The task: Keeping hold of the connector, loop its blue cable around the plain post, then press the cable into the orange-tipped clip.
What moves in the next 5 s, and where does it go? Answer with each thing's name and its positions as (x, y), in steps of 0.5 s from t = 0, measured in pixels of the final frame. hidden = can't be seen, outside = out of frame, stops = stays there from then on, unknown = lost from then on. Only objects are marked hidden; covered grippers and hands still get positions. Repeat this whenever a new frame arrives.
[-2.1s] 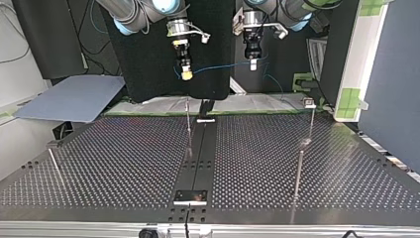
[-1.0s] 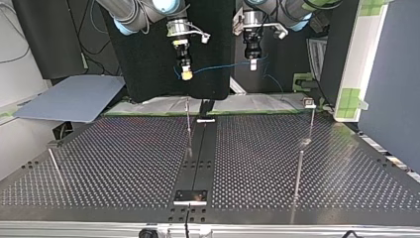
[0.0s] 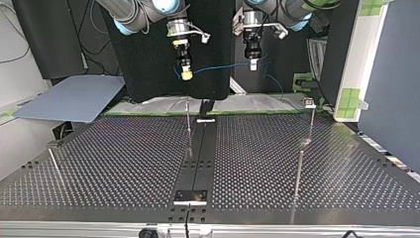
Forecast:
blue cable with connector: (244, 64) (244, 64) (244, 64) (244, 64) (244, 64) (243, 63) (241, 62) (239, 61) (244, 67) (251, 76) (255, 87)
robot's left gripper: (253, 69) (253, 69) (253, 69) (253, 69) (251, 67) (249, 66) (249, 66) (249, 66) (253, 73) (267, 78) (277, 89)
robot's right gripper: (188, 76) (188, 76) (188, 76) (188, 76) (188, 76) (188, 76) (183, 70) (181, 60) (188, 65) (199, 79) (197, 101)

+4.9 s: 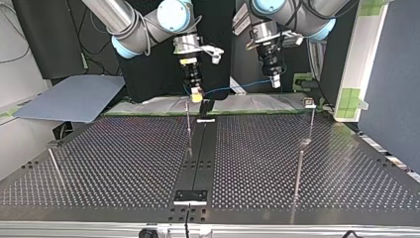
blue cable with connector: (255, 83) (257, 99) (264, 119) (275, 137) (282, 149) (288, 154) (289, 164) (290, 174) (288, 170) (284, 161) (277, 153)
robot's left gripper: (276, 86) (287, 102) (310, 117) (319, 141) (335, 163) (343, 176) (334, 190) (354, 213) (344, 200) (333, 181) (322, 170)
robot's right gripper: (198, 96) (192, 117) (181, 142) (190, 155) (196, 157) (208, 149) (208, 149) (202, 150) (202, 149) (205, 143) (205, 127)

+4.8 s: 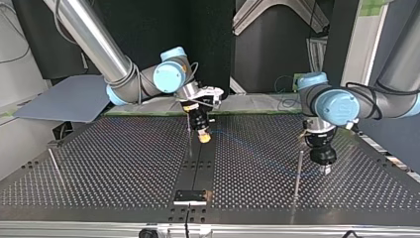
blue cable with connector: (279, 156) (274, 149) (273, 148) (273, 148) (270, 146) (268, 144) (264, 140) (256, 135) (253, 134) (257, 131) (261, 130)
robot's left gripper: (326, 172) (311, 165) stops
robot's right gripper: (206, 135) (206, 118) (209, 99) (205, 92) (196, 89) (190, 84) (186, 75) (179, 57) (175, 48) stops

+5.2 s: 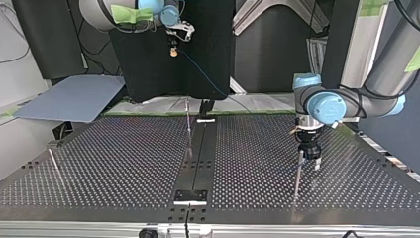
robot's left gripper: (311, 165) (310, 165) (311, 165) (310, 165) (310, 165) (310, 164) (308, 158) (296, 149) (305, 146) (302, 143) (296, 126)
robot's right gripper: (175, 51) (175, 60) (170, 70) (163, 78) (159, 85) (161, 81) (161, 81) (162, 81) (162, 81) (162, 80) (163, 83)

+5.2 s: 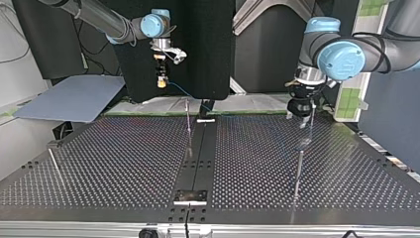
robot's left gripper: (297, 122) (315, 134) (333, 145) (321, 152) (317, 159) (313, 151) (306, 142) (298, 146) (281, 160) (253, 156) (254, 150)

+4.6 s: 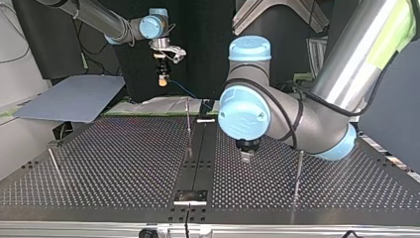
robot's left gripper: (248, 153) (254, 149) (263, 153) (268, 150) (279, 147) (280, 140) (273, 134) (271, 131) (271, 132) (268, 128) (263, 124)

